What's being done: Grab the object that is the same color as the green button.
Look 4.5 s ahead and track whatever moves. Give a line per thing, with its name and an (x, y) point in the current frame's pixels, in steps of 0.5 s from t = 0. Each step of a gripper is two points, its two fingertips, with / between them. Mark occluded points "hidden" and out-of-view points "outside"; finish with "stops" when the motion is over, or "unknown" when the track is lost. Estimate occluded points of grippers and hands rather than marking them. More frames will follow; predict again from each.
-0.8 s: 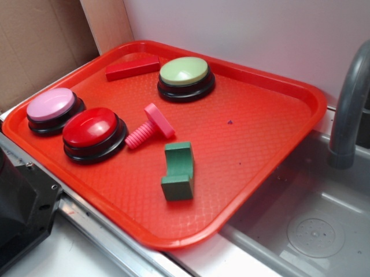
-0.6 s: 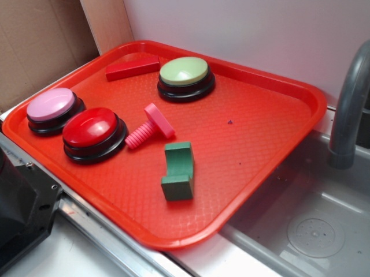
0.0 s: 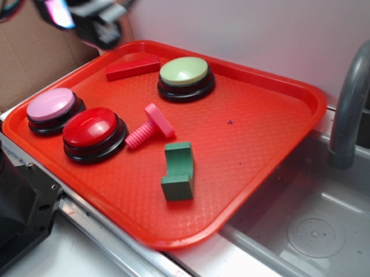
green arch block: (178, 172) (178, 172) (178, 172) (178, 172) (178, 172) (182, 177) (187, 182) (175, 146) (151, 84) (133, 33)
robot's right gripper: (69, 34)/(101, 50) (146, 84)/(169, 113) (163, 118)/(174, 153) (162, 149)/(178, 182) (152, 159)/(192, 179) (175, 181)/(219, 198) (176, 205)/(214, 227) (173, 209)/(201, 231) (142, 114)/(168, 131) (127, 52)/(156, 62)

